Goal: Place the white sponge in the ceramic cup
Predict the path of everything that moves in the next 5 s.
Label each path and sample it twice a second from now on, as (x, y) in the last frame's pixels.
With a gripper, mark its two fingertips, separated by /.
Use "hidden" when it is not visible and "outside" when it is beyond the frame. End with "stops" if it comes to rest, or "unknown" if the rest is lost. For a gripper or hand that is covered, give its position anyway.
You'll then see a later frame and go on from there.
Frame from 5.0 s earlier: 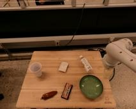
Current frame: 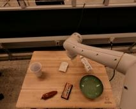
robot's right gripper: (74, 66)/(66, 55) (71, 66)/(63, 56) (70, 68)/(61, 59) (70, 69)/(61, 60) (70, 71)/(62, 62) (70, 71)/(61, 63) (70, 71)/(61, 63) (69, 71)/(60, 64) stops

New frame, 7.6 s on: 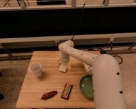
white sponge: (64, 67) (64, 67) (64, 67) (63, 67) (63, 67) (62, 67) (59, 63) (52, 61) (42, 62) (37, 64) (36, 65)
robot's right gripper: (68, 70)/(58, 64) (68, 70)/(58, 64) (68, 70)/(58, 64) (67, 70)/(59, 65) (64, 69)/(62, 67) (63, 68)/(62, 68) (61, 64)/(60, 64) (52, 62)/(51, 61) (44, 62)/(43, 62) (42, 64)/(35, 64) (45, 65)/(29, 64)

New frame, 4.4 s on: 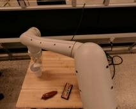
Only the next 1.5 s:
white sponge: (37, 64) (35, 64) (37, 67) (36, 67)
robot's right gripper: (42, 64)/(36, 64) (44, 65)/(29, 64) (44, 65)/(30, 65) (40, 65)/(35, 65)

